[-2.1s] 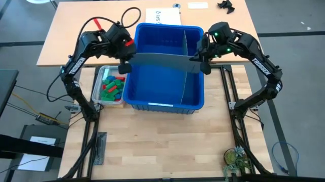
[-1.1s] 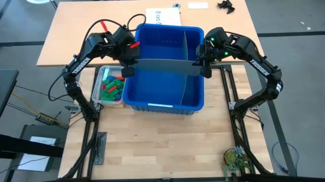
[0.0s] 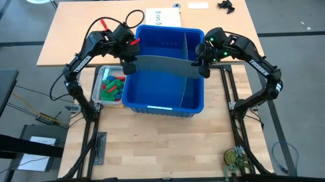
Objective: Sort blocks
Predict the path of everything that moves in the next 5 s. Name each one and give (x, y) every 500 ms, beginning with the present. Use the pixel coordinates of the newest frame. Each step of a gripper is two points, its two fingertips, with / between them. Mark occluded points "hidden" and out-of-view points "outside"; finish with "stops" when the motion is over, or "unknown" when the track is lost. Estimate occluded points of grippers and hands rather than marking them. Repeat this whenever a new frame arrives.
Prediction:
wide gray divider: (165, 65) (165, 69) (164, 73) (161, 73) (159, 72) (161, 77) (161, 80) (161, 82) (162, 83) stops
robot's left gripper: (135, 58)/(136, 59) (136, 63)/(136, 64) (137, 68)/(137, 69) (135, 65)/(135, 65) (134, 61)/(134, 62) (134, 73)/(134, 73) (136, 78)/(136, 78) (137, 78)/(137, 79) (153, 64)/(154, 67) (164, 76)/(164, 77) (165, 68)/(165, 68)
robot's right gripper: (192, 65)/(192, 65) (191, 69)/(191, 69) (190, 73)/(190, 73) (186, 73)/(186, 73) (183, 76)/(183, 76) (184, 78)/(184, 78) (185, 82)/(185, 82) (184, 81)/(185, 79) (178, 75)/(179, 72) (173, 78)/(173, 78) (176, 70)/(176, 70)

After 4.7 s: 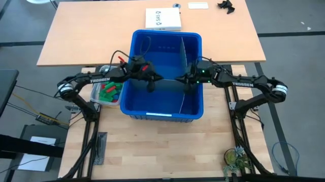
blue plastic bin: (163, 76) (163, 76) (163, 76) (163, 76) (163, 76) (163, 76) (162, 75) (162, 77) (162, 83) (162, 83) (165, 77)
long gray divider: (183, 75) (183, 75) (183, 75) (183, 75) (183, 75) (183, 75) (184, 74) (184, 79) (184, 86) (184, 86) (187, 79)
robot's left gripper: (163, 79)/(164, 79) (161, 64)/(161, 64) (133, 61)/(133, 62) (131, 58)/(131, 58) (124, 57)/(131, 61) (128, 60)/(134, 63) (130, 57)/(134, 59) (136, 54)/(139, 56) (136, 56)/(140, 58) stops
robot's right gripper: (175, 80)/(175, 80) (180, 67)/(180, 67) (191, 68)/(191, 68) (202, 58)/(202, 57) (200, 63)/(206, 60) (197, 66)/(202, 64) (195, 61)/(198, 59) (195, 52)/(196, 52) (203, 67)/(208, 64) (197, 80)/(204, 80) (197, 74)/(201, 74)

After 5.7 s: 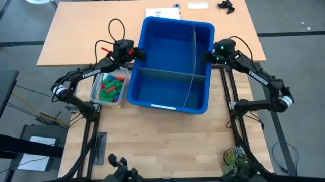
robot's left gripper: (140, 47)/(144, 48) (138, 46)/(143, 47) (133, 43)/(140, 47) (123, 58)/(129, 63) (120, 68)/(126, 72) (122, 75)/(127, 81) (117, 90)/(122, 95) (117, 94)/(123, 99) (115, 96)/(122, 101) (119, 100)/(124, 103) (122, 107)/(123, 107)
robot's right gripper: (205, 54)/(208, 54) (199, 46)/(203, 46) (203, 44)/(210, 41) (199, 63)/(203, 57) (190, 80)/(192, 73) (187, 81)/(189, 74) (182, 95)/(183, 87) (185, 108)/(183, 98) (185, 113)/(184, 103) stops

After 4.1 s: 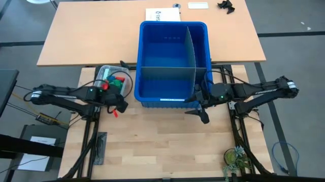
clear plastic container: (111, 86) (113, 87) (114, 91) (116, 101) (117, 111) (123, 116) (129, 121) (136, 124) (137, 126) (141, 125) (149, 124)
pile of colored blocks: (112, 89) (114, 90) (115, 94) (117, 103) (119, 113) (125, 117) (132, 122) (137, 125) (139, 128) (142, 127) (150, 126)
robot's left gripper: (116, 97)/(123, 102) (121, 101)/(124, 102) (122, 109)/(124, 109) (124, 119)/(125, 120) (122, 133)/(123, 134) (120, 143)/(122, 145) (126, 140)/(126, 143) (129, 145)/(129, 147) (129, 148)/(129, 150) (132, 144)/(132, 146) (141, 144)/(141, 146)
robot's right gripper: (185, 113)/(183, 103) (185, 112)/(183, 104) (185, 112)/(184, 105) (186, 113)/(185, 105) (187, 116)/(185, 106) (177, 113)/(177, 108) (172, 107)/(172, 101) (170, 108)/(170, 99) (162, 99)/(162, 92) (165, 105)/(166, 97) (178, 130)/(176, 122)

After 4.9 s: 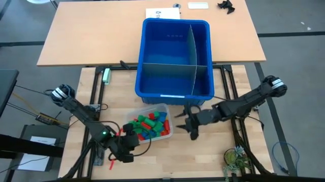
clear plastic container: (149, 124) (151, 124) (154, 125) (157, 126) (161, 133) (165, 142) (167, 143) (167, 136) (167, 132) stops
pile of colored blocks: (150, 125) (152, 126) (154, 127) (158, 128) (162, 134) (165, 142) (167, 141) (167, 135) (167, 132) stops
yellow cylinder block: hidden hidden hidden hidden hidden hidden (150, 155) (149, 146) (148, 142) stops
robot's left gripper: (140, 143)/(140, 145) (143, 143)/(143, 145) (147, 140)/(147, 144) (153, 141)/(153, 143) (156, 142)/(156, 144) (158, 141)/(159, 143) (160, 127)/(160, 131) (159, 118)/(160, 124) (160, 111)/(162, 117) (144, 119)/(146, 127) (145, 131)/(147, 138)
robot's right gripper: (176, 127)/(174, 119) (179, 136)/(176, 128) (177, 136)/(175, 127) (178, 139)/(176, 132) (180, 140)/(179, 138) (183, 141)/(183, 140) (180, 132)/(179, 126) (183, 124)/(181, 114) (191, 126)/(190, 118) (198, 134)/(198, 126) (188, 136)/(189, 131)

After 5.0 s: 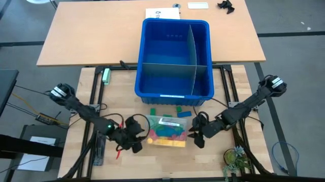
clear plastic container: (166, 131) (168, 131) (171, 131) (173, 134) (176, 138) (177, 138) (177, 140) (176, 144) (176, 145) (175, 144) (171, 143)
pile of colored blocks: (167, 131) (168, 129) (169, 127) (170, 127) (171, 128) stops
yellow cylinder block: (150, 141) (152, 141) (154, 141) (156, 142) (159, 143) (164, 138) (164, 141) (161, 152) (160, 164) (162, 173) (162, 175)
robot's left gripper: (145, 131)/(147, 138) (151, 138)/(152, 144) (150, 134)/(152, 139) (152, 136)/(154, 141) (155, 136)/(158, 141) (158, 132)/(160, 136) (160, 125)/(163, 130) (159, 127)/(162, 133) (159, 128)/(161, 134) stops
robot's right gripper: (188, 136)/(189, 131) (188, 139)/(189, 136) (191, 138)/(192, 137) (193, 142)/(194, 140) (195, 143)/(196, 141) (198, 144)/(199, 143) (200, 147)/(201, 145) (199, 146)/(200, 144) (197, 145)/(197, 143) (197, 145)/(197, 143) (195, 148)/(195, 147)

